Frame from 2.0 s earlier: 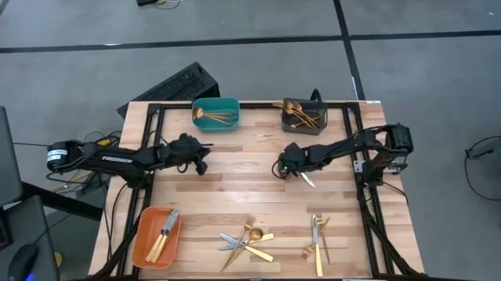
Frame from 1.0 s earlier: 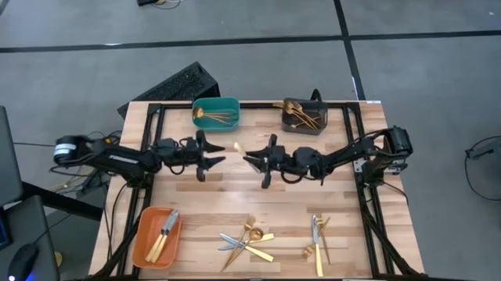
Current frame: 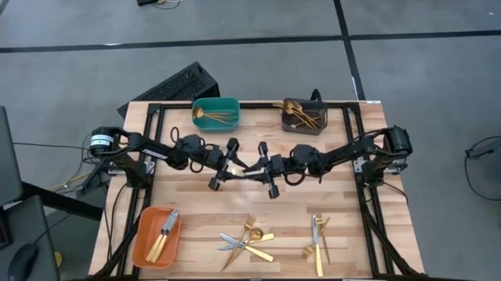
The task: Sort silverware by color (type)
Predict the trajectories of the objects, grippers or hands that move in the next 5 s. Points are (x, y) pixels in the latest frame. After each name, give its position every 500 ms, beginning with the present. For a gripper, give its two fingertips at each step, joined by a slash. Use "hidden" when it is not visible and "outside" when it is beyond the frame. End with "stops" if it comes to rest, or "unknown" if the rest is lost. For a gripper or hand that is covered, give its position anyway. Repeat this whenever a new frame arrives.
gold-handled knife: (247, 173) (243, 180) hidden hidden (206, 185) (215, 190) (220, 197) (222, 199) (223, 197) hidden hidden
robot's left gripper: (249, 168)/(245, 177) (250, 183)/(250, 183) (233, 163)/(233, 163) (212, 171)/(212, 171) (201, 184)/(201, 184) (218, 186)/(218, 186) (222, 193)/(222, 193) (223, 195)/(223, 195) (224, 194)/(224, 194) (218, 176)/(219, 185) (204, 163)/(209, 176)
robot's right gripper: (242, 175)/(241, 171) (242, 177)/(241, 170) (252, 162)/(256, 152) (248, 159)/(252, 150) (242, 173)/(243, 163) (225, 173)/(226, 166) (221, 175)/(221, 170) (220, 178)/(218, 174) (215, 178)/(215, 177) (214, 165)/(214, 165) (214, 158)/(214, 158)

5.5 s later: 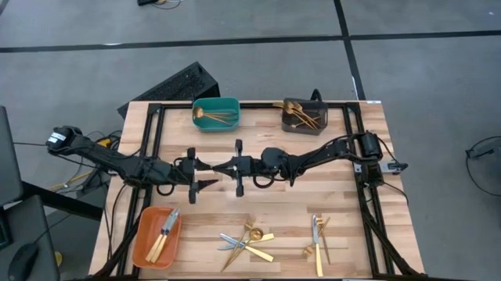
gold-handled knife: hidden hidden (178, 198) (166, 220) (159, 232) stops
gold fork: (323, 238) (323, 238) (323, 238) (323, 238) (323, 238) (323, 238) (323, 238) (323, 238) hidden hidden (294, 162)
robot's left gripper: (217, 169)/(218, 180) (216, 174)/(216, 175) (187, 190)/(187, 190) (165, 221)/(165, 222) (162, 223)/(165, 227) (182, 194)/(184, 203) (203, 189)/(203, 199) (214, 178)/(213, 188) (219, 171)/(218, 182) (220, 165)/(220, 176) (224, 164)/(223, 175)
robot's right gripper: (212, 167)/(212, 167) (213, 166)/(213, 164) (225, 156)/(226, 147) (225, 162)/(227, 152) (231, 164)/(233, 155) (264, 186)/(266, 178) (304, 218)/(309, 212) (319, 231)/(327, 229) (319, 237)/(326, 234) (320, 228)/(321, 227) (303, 167)/(304, 166)

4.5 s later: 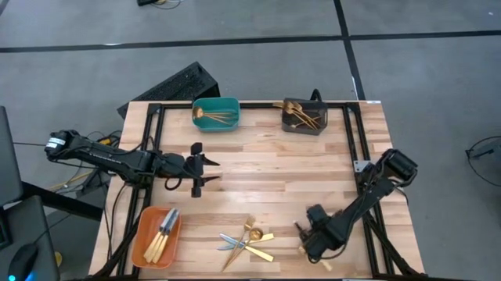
gold-handled knife: (312, 247) (313, 240) (313, 240) (313, 240) (313, 240) (313, 240) (312, 239) (300, 226) (275, 197) (250, 168) (240, 176)
gold fork: hidden (294, 162) hidden hidden hidden (302, 116) stops
robot's left gripper: (220, 165)/(220, 176) (224, 164)/(223, 175) (220, 156)/(221, 166) (218, 147)/(220, 156) (211, 148)/(215, 156) (215, 147)/(219, 155) (220, 157)/(221, 166) (222, 150)/(223, 159) (218, 147)/(221, 156) (233, 154)/(233, 165) (245, 176)/(240, 186)
robot's right gripper: (320, 228)/(321, 227) (303, 167)/(304, 166) (298, 114)/(299, 113) (300, 109)/(301, 108) (300, 113)/(305, 108) (300, 184)/(304, 178) (310, 238)/(313, 232) (311, 238)/(313, 234) (280, 186)/(281, 184) (248, 166)/(250, 164) (231, 175)/(231, 173)

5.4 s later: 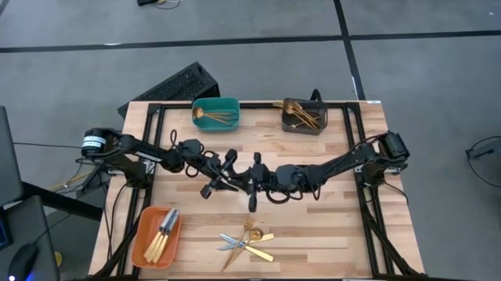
gold-handled knife: (233, 182) (214, 167) (191, 168) (171, 191) (168, 213) (163, 228) (159, 235) stops
robot's left gripper: (243, 183)/(238, 190) (237, 181)/(236, 184) (184, 181)/(185, 183) (171, 200)/(172, 202) (163, 226)/(164, 228) (157, 232)/(160, 236) (178, 209)/(180, 215) (207, 190)/(208, 195) (209, 175)/(211, 180) (208, 162)/(210, 167) (207, 160)/(210, 165)
robot's right gripper: (227, 178)/(228, 175) (229, 178)/(231, 172) (237, 156)/(245, 147) (238, 155)/(246, 146) (237, 154)/(244, 145) (237, 154)/(243, 144) (238, 172)/(240, 161) (273, 185)/(277, 176) (282, 183)/(286, 174) (286, 180)/(289, 175) (283, 173)/(283, 172)

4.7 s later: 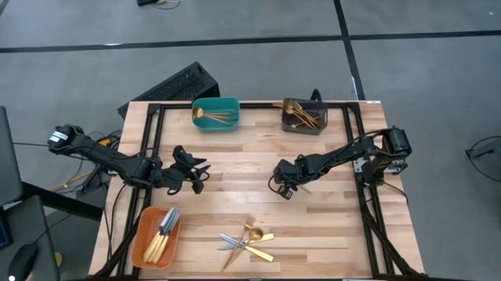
gold fork: (293, 183) hidden hidden hidden hidden (302, 116) stops
gold fork: (239, 242) (239, 242) (239, 242) (239, 242) (239, 242) (239, 242) (239, 242) (239, 242) (239, 242) (231, 239) (217, 223)
robot's left gripper: (207, 160)/(210, 165) (207, 160)/(210, 165) (205, 159)/(207, 164) (202, 155)/(205, 160) (201, 156)/(205, 161) (203, 160)/(206, 165) (203, 161)/(206, 165) (210, 171)/(212, 177) stops
robot's right gripper: (287, 178)/(288, 176) (284, 155)/(285, 154) (291, 112)/(292, 111) (296, 116)/(297, 113) (294, 116)/(298, 110) (269, 147)/(271, 141) (254, 183)/(256, 179) (256, 201)/(258, 197) (251, 220)/(254, 212) (246, 221)/(246, 221) (231, 204)/(231, 203)

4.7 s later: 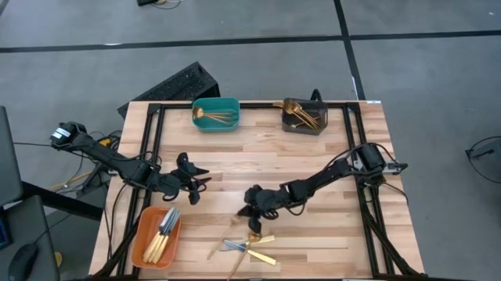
gold fork: (224, 236) (213, 214) (203, 191) (207, 183) (208, 179) (206, 180) (205, 173) (206, 166) (210, 165) (212, 167) (213, 169)
robot's left gripper: (210, 172)/(211, 178) (210, 176)/(211, 182) (210, 179)/(211, 185) (211, 180)/(211, 181) (210, 173)/(212, 180) (217, 177)/(218, 182) (216, 174)/(216, 174) (215, 159)/(215, 159) (221, 161)/(221, 161) (223, 162)/(223, 162) (222, 165)/(223, 168)
robot's right gripper: (240, 214)/(240, 214) (227, 195)/(227, 195) (218, 179)/(218, 179) (218, 171)/(218, 171) (222, 168)/(222, 167) (221, 170)/(221, 169) (237, 173)/(239, 166) (229, 169)/(236, 160) (217, 163)/(222, 156) (215, 159)/(217, 155) (236, 140)/(237, 139)

